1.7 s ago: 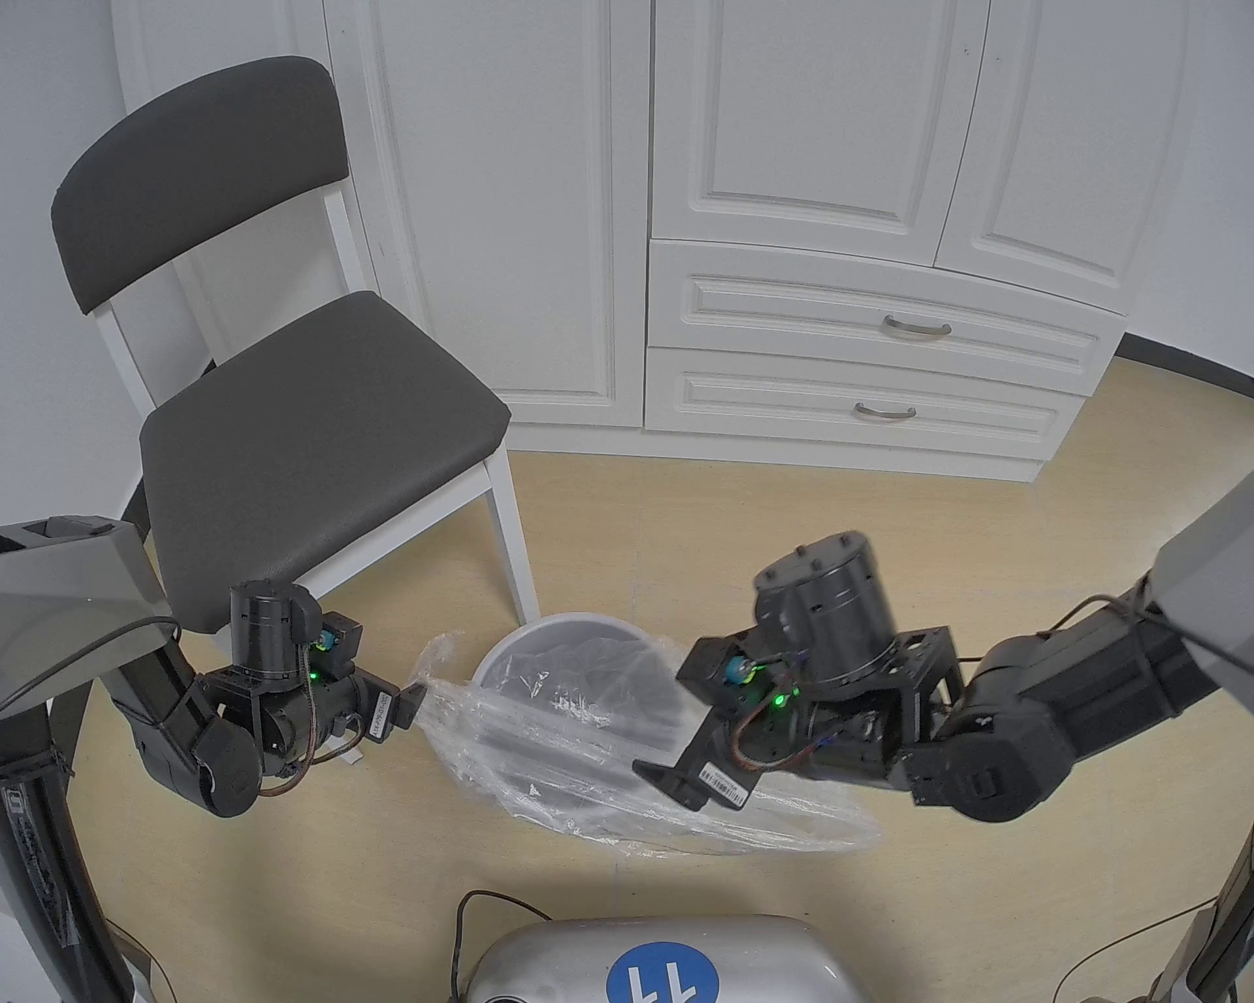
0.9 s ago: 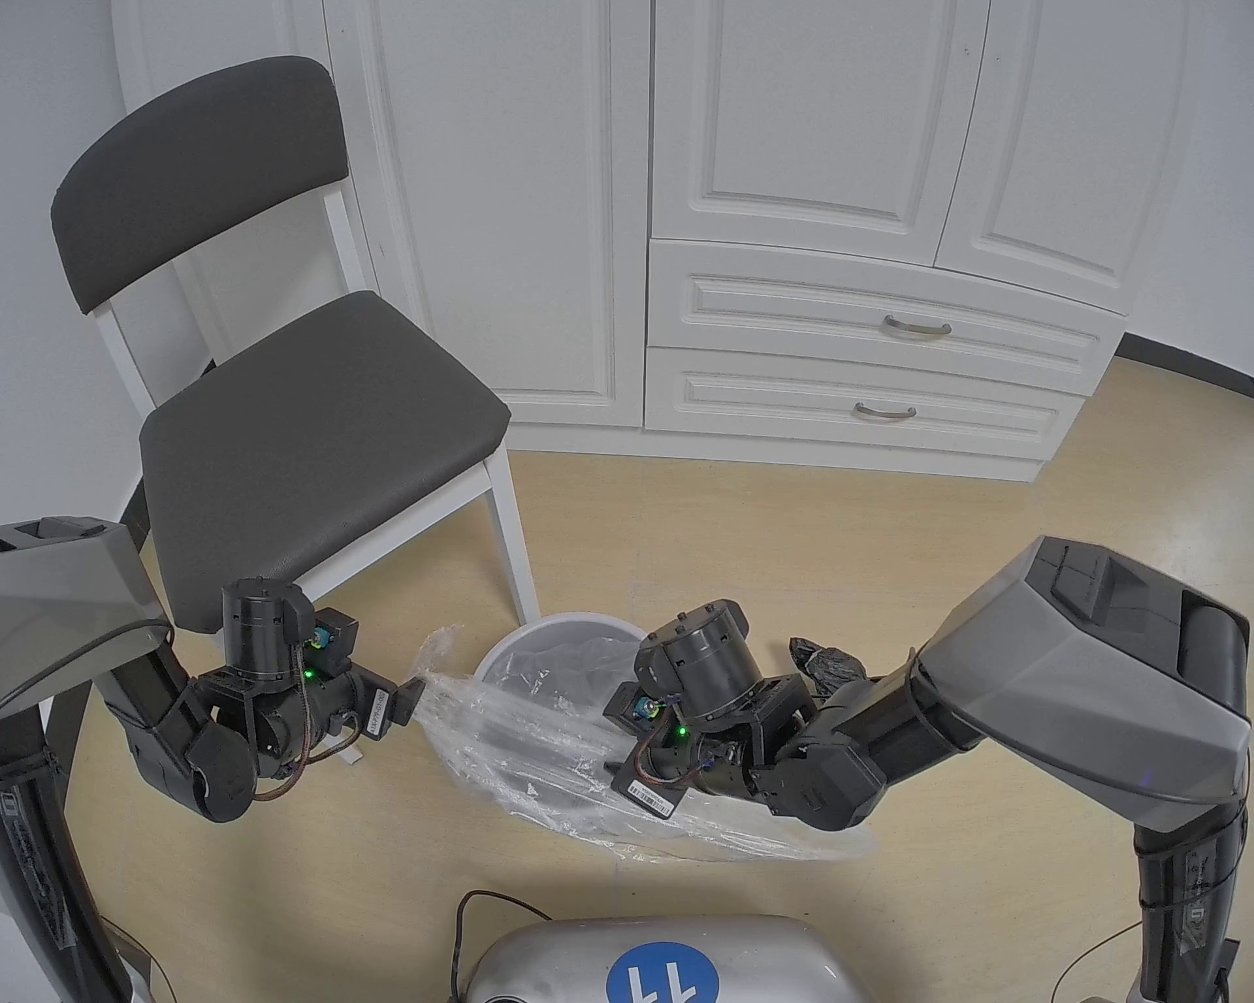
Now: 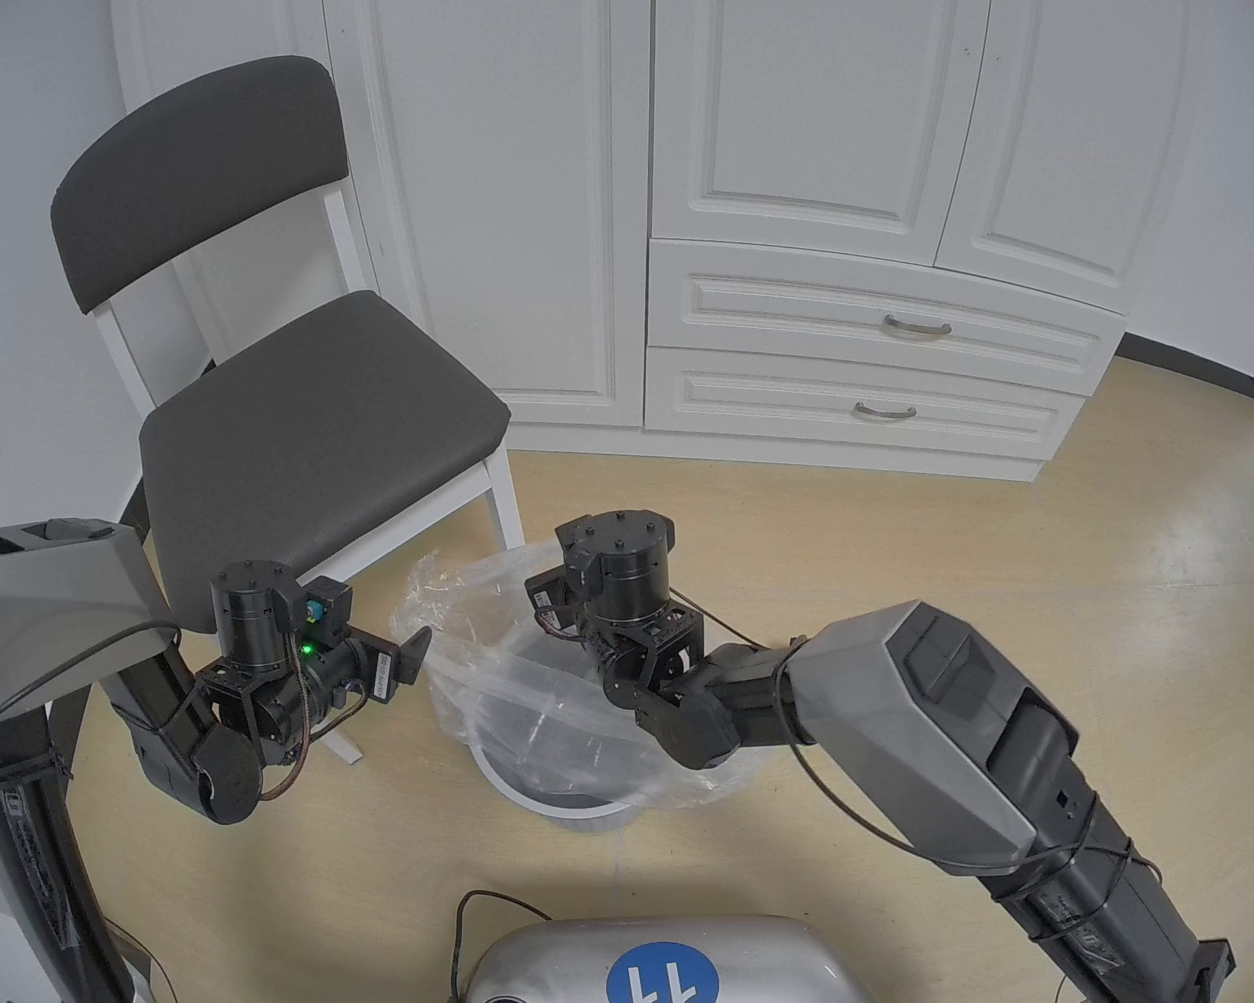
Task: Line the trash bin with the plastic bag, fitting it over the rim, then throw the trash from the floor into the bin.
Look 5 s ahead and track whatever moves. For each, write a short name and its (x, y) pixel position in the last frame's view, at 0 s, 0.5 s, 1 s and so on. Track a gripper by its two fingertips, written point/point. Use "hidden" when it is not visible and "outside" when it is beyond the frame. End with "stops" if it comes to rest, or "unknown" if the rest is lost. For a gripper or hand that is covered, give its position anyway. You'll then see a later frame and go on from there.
clear plastic bag: (578, 688) (593, 686) (608, 684) (623, 682) (612, 724) (620, 742) (620, 738) (613, 738) stops
robot's left gripper: (334, 595)/(425, 630) (356, 591)/(448, 623) (348, 602)/(438, 635) (344, 622)/(425, 657) (344, 615)/(423, 640) (425, 644)/(508, 670) (446, 659)/(528, 684) (375, 665)/(459, 696) (336, 655)/(424, 690) (368, 668)/(464, 696) (435, 616)/(538, 631)
robot's right gripper: (571, 538)/(576, 536) (632, 536)/(637, 534) (700, 596)/(705, 594) (702, 545)/(707, 543) (685, 639)/(690, 636) (687, 634)/(691, 631) (688, 601)/(693, 599) (652, 623)/(657, 622) (662, 628)/(668, 628) (655, 638)/(660, 637) (652, 644)/(657, 644)

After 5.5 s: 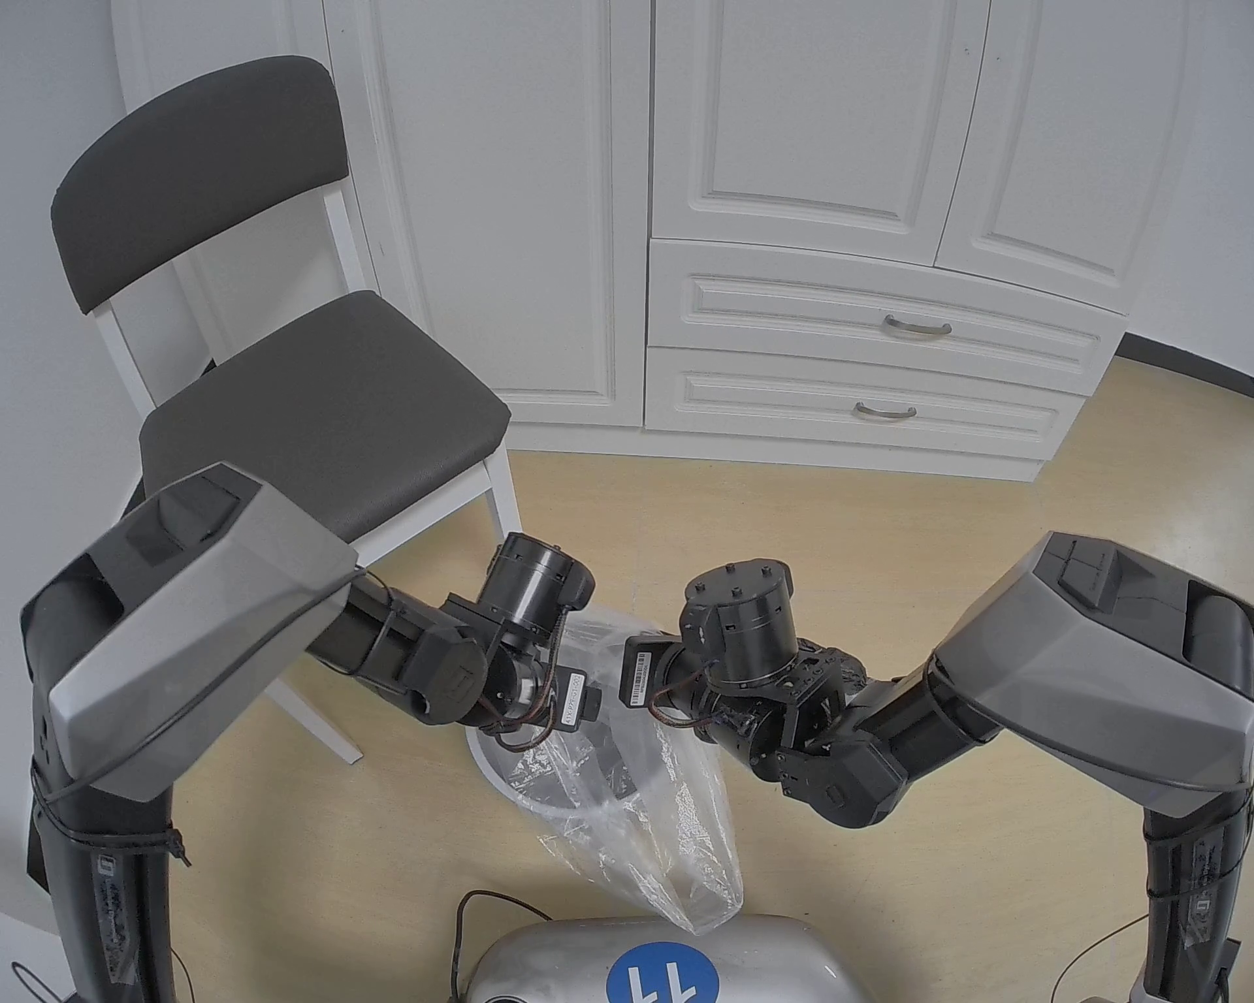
clear plastic bag: (607, 741) (609, 744) (606, 737) (603, 728) (598, 722) (592, 717) (587, 719) (583, 722) (585, 732) (590, 742) (595, 736)
robot's left gripper: (488, 678)/(586, 700) (490, 689)/(583, 713) (496, 711)/(557, 734) (520, 700)/(525, 701) (524, 688)/(530, 689) (478, 685)/(484, 685) (458, 669)/(463, 668) (455, 676)/(460, 675) (443, 693)/(447, 691) (442, 712)/(446, 711) (443, 713)/(447, 712)
robot's right gripper: (647, 635)/(652, 635) (644, 648)/(649, 648) (645, 649)/(651, 649) (660, 636)/(665, 636) (677, 629)/(682, 629) (696, 630)/(700, 630) (708, 644)/(713, 644) (695, 647)/(699, 648) (714, 652)/(718, 653) (717, 645)/(721, 646) (714, 636)/(717, 637)

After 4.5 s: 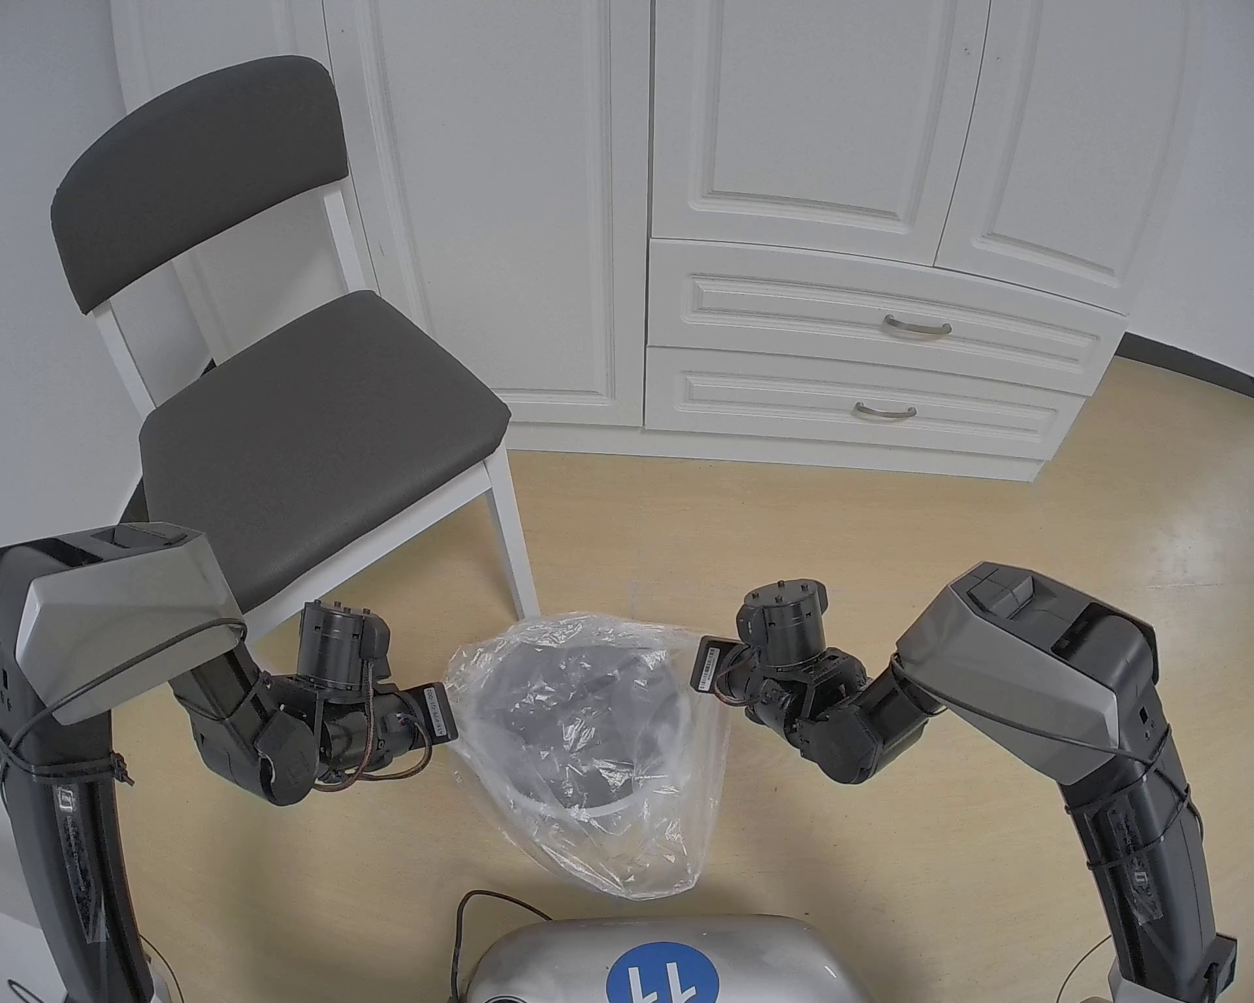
clear plastic bag: (590, 742) (595, 736) (595, 728) (588, 716) (586, 712) (586, 715) stops
robot's left gripper: (442, 712)/(446, 711) (443, 713)/(447, 712) (445, 704)/(449, 703) (444, 684)/(449, 683) (446, 682)/(450, 681) (444, 692)/(448, 691) (438, 706)/(445, 704) (382, 720)/(464, 717) (385, 699)/(467, 693) (385, 695)/(462, 676) (391, 698)/(466, 679)
robot's right gripper: (717, 645)/(721, 646) (714, 636)/(717, 637) (725, 634)/(729, 635) (690, 610)/(768, 629) (670, 617)/(747, 636) (674, 631)/(748, 651) (676, 631)/(750, 652) stops

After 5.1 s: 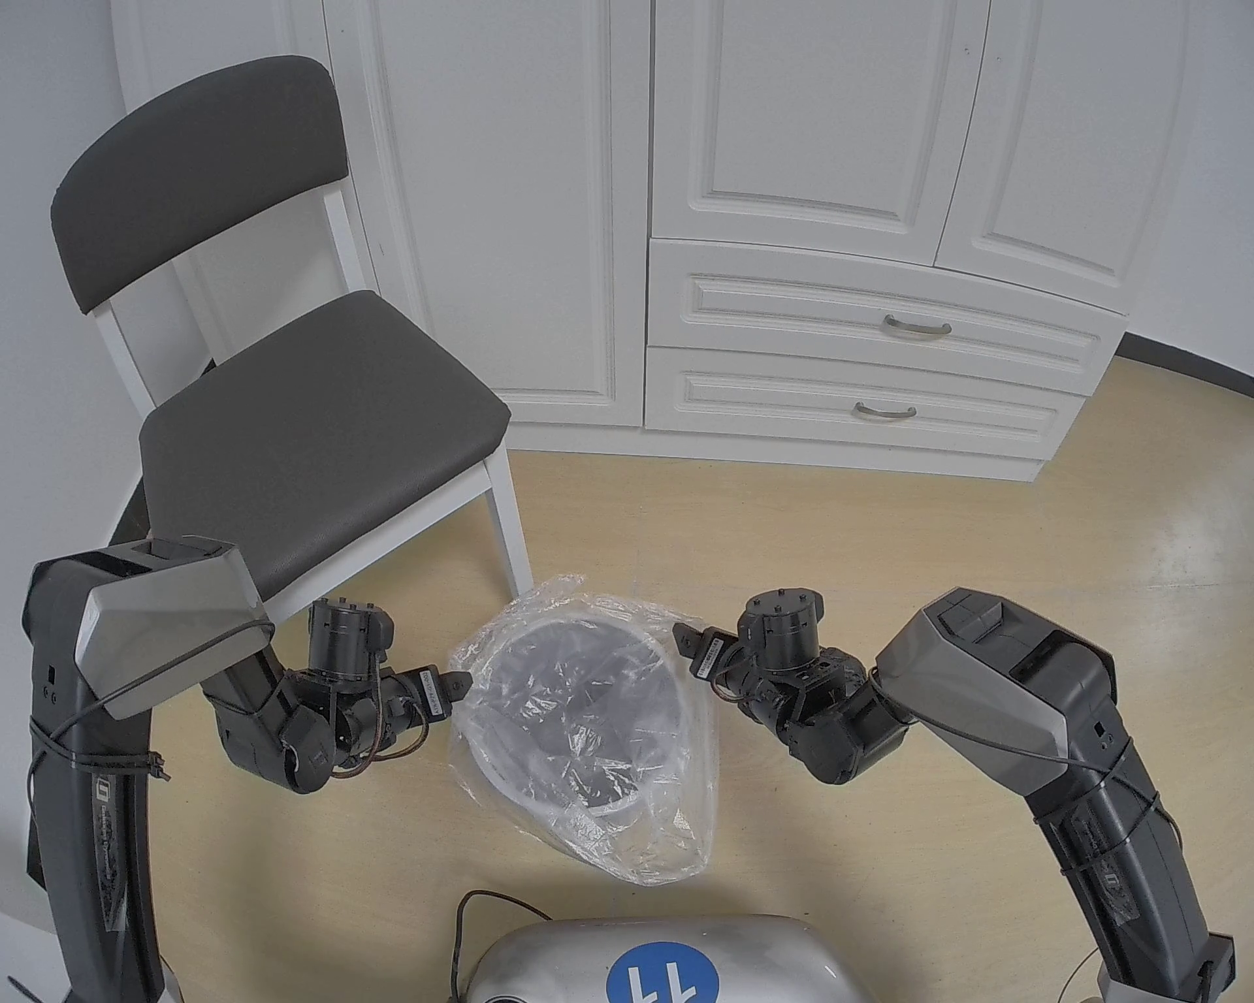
robot's left gripper: (391, 696)/(466, 677) (389, 691)/(463, 671) (383, 679)/(455, 659) (382, 686)/(453, 665) (369, 701)/(442, 688) (359, 707)/(434, 699) (353, 696)/(430, 690) (350, 682)/(430, 678) (357, 698)/(443, 699) (383, 689)/(473, 695) (429, 718)/(522, 724)
robot's right gripper: (681, 626)/(752, 650) (680, 630)/(750, 653) (674, 611)/(744, 636) (674, 623)/(744, 647) (688, 630)/(759, 654) (692, 632)/(768, 652) (699, 624)/(781, 633) (696, 638)/(789, 625) (660, 708)/(757, 681) (639, 770)/(732, 736) (641, 829)/(729, 784)

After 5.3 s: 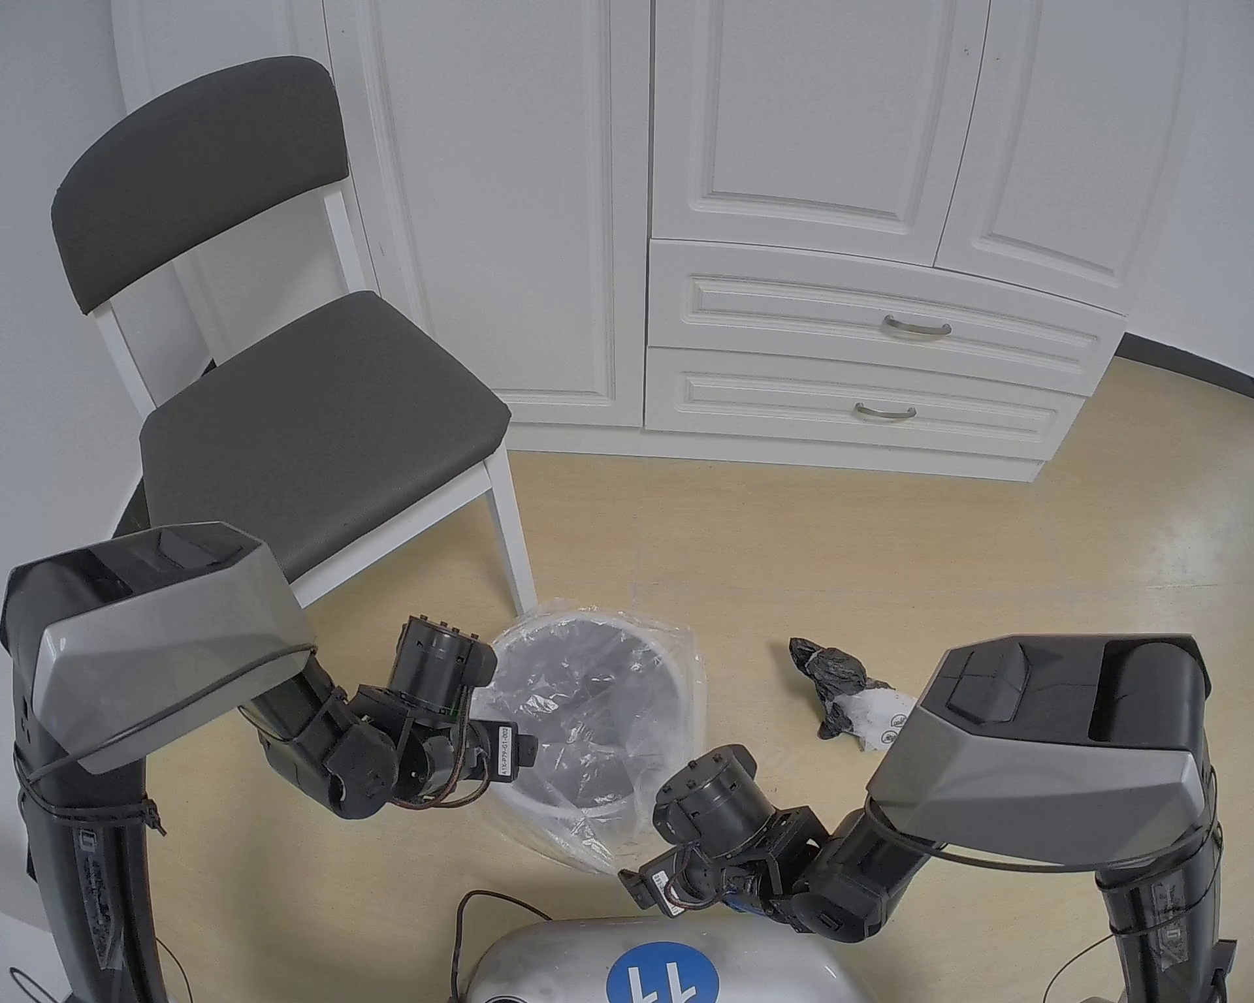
robot's left gripper: (439, 733)/(531, 741) (438, 759)/(530, 774) (434, 767)/(528, 789) (429, 744)/(525, 766) (426, 731)/(522, 750) (449, 720)/(541, 729) (447, 753)/(537, 768) (433, 777)/(522, 799) (419, 793)/(504, 824) (385, 777)/(466, 799) (350, 756)/(428, 778)
robot's right gripper: (629, 870)/(713, 820) (632, 856)/(721, 806) (653, 792)/(747, 750) (647, 750)/(743, 722) (637, 765)/(729, 740) (681, 736)/(768, 718) (698, 745)/(785, 727) (702, 770)/(788, 743) (682, 799)/(767, 769) (670, 806)/(755, 778) (646, 829)/(732, 799)

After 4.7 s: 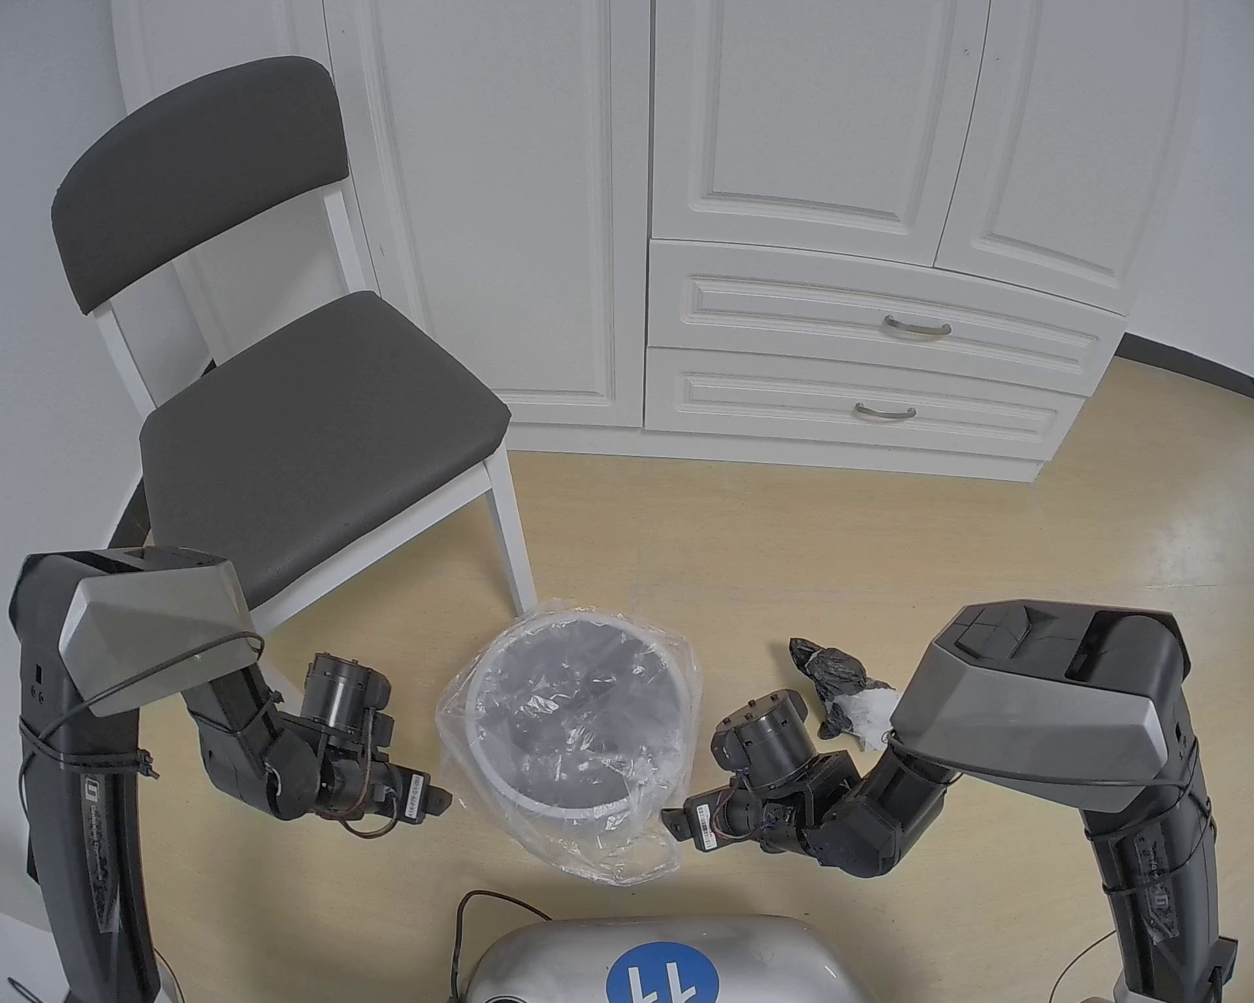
robot's left gripper: (368, 774)/(448, 797) (368, 741)/(449, 758) (392, 719)/(475, 734) (335, 655)/(416, 668) (382, 704)/(458, 723) (402, 728)/(475, 747) (380, 699)/(450, 714) stops
robot's right gripper: (668, 811)/(753, 783) (639, 836)/(726, 805) (631, 837)/(721, 802) (636, 805)/(730, 770) (642, 791)/(736, 758) (653, 778)/(746, 748) (675, 732)/(763, 716) (687, 679)/(769, 686) (703, 702)/(782, 706) (682, 692)/(759, 705) (677, 703)/(749, 712)

